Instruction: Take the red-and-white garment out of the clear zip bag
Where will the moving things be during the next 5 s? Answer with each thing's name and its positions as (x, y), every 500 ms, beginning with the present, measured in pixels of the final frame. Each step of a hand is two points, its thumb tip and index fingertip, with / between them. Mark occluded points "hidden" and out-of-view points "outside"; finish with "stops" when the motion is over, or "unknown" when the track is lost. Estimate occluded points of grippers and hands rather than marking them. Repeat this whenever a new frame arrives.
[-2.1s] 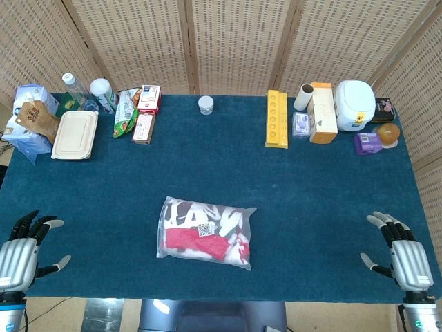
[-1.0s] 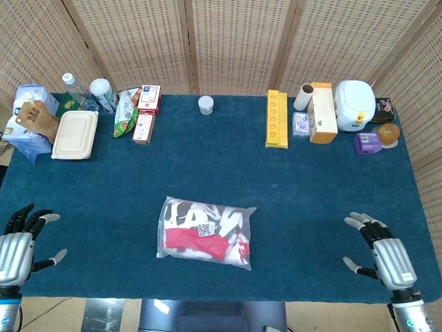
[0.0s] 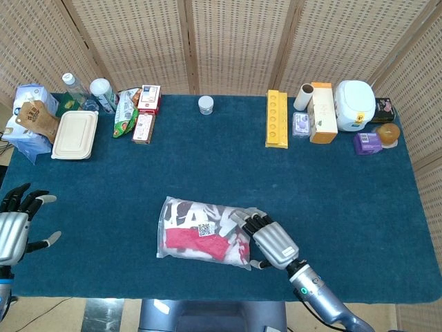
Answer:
clear zip bag: (205, 232) (205, 232) (208, 225) (208, 224) (206, 225) (206, 224) (217, 222) (230, 225) (229, 234) (228, 239) (228, 239)
red-and-white garment: (205, 232) (205, 232) (208, 225) (208, 224) (206, 225) (206, 224) (217, 222) (229, 225) (229, 234) (228, 239) (228, 239)
left robot hand: (60, 233)/(56, 199) (60, 234)/(55, 199) (61, 234)/(56, 200) (57, 236)/(51, 202) (47, 240)/(40, 206) (49, 242)/(42, 207) (64, 240)/(61, 206) (93, 231)/(98, 201) (134, 223)/(146, 201) (169, 221)/(184, 207) (185, 223)/(201, 208)
right robot hand: (251, 262)/(231, 216) (242, 259)/(221, 217) (249, 235)/(224, 193) (243, 232)/(214, 194) (229, 237)/(196, 203) (226, 235)/(199, 204) (231, 232)/(211, 204) (242, 235)/(226, 207) (248, 243)/(230, 214) (249, 249)/(229, 219) (250, 249)/(230, 219)

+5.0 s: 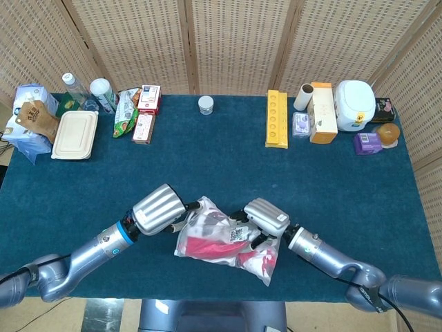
clear zip bag: (228, 239) (231, 237) (231, 237) (230, 237) (229, 238) (230, 237) (235, 233) (244, 226) (254, 215) stops
red-and-white garment: (228, 239) (231, 237) (231, 237) (230, 237) (229, 238) (230, 237) (235, 233) (244, 226) (253, 215) stops
left robot hand: (184, 223)/(201, 208) (185, 221)/(198, 205) (185, 221)/(198, 204) (186, 222)/(203, 203) (191, 223)/(206, 204) (194, 220)/(208, 203) (198, 216)/(211, 202) (207, 211)/(218, 200) (215, 205)/(227, 195) (217, 204)/(230, 193) (222, 201)/(237, 189)
right robot hand: (250, 249)/(230, 219) (253, 247)/(233, 216) (253, 247)/(233, 216) (252, 248)/(233, 216) (251, 248)/(232, 216) (251, 246)/(232, 215) (254, 241)/(237, 212) (262, 234)/(249, 200) (272, 226)/(260, 175) (288, 231)/(279, 188) (297, 237)/(290, 211)

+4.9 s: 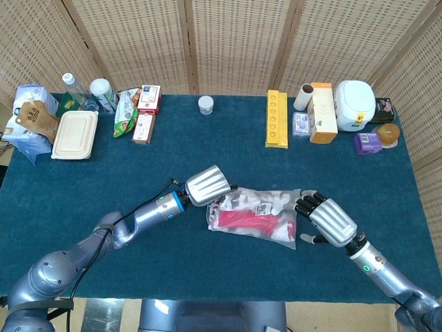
red-and-white garment: (253, 214) (256, 210) (256, 211) (253, 210) (249, 210) (249, 211) (248, 211) (247, 211) (245, 211) stops
left robot hand: (221, 203)/(235, 192) (227, 192)/(242, 178) (229, 193)/(244, 180) (223, 194)/(239, 181) (218, 194)/(233, 181) (218, 195)/(233, 182) (218, 195)/(233, 182) (219, 196)/(235, 182) (217, 195)/(233, 181) (212, 192)/(227, 179) (206, 189)/(217, 174)
right robot hand: (300, 236)/(294, 205) (283, 243)/(274, 231) (264, 246)/(276, 240) (267, 244)/(279, 238) (268, 239)/(280, 234) (262, 241)/(274, 235) (260, 242)/(270, 236) (259, 242)/(265, 235) (256, 242)/(264, 235) (262, 241)/(270, 234) (273, 242)/(280, 234)

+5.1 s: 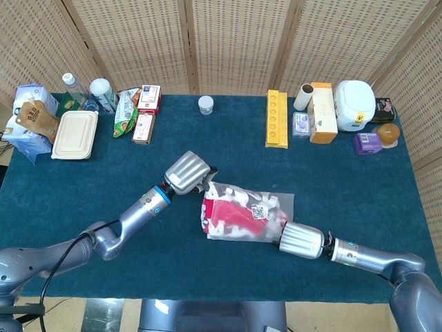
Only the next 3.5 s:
clear zip bag: (250, 213) (259, 211) (269, 205) (285, 200) (289, 191) (285, 183) stops
red-and-white garment: (242, 212) (239, 209) (222, 200) (197, 191) (193, 189) stops
left robot hand: (205, 188)/(215, 174) (195, 183)/(204, 168) (180, 177)/(190, 160) (157, 173)/(165, 154) (149, 180)/(156, 153) (138, 194)/(140, 145) (93, 211)/(77, 162) (62, 235)/(45, 190)
right robot hand: (275, 242)/(282, 234) (282, 239)/(289, 232) (290, 235)/(296, 228) (306, 229)/(312, 223) (313, 225)/(314, 215) (326, 236)/(303, 202) (345, 230)/(341, 185) (368, 234)/(376, 193)

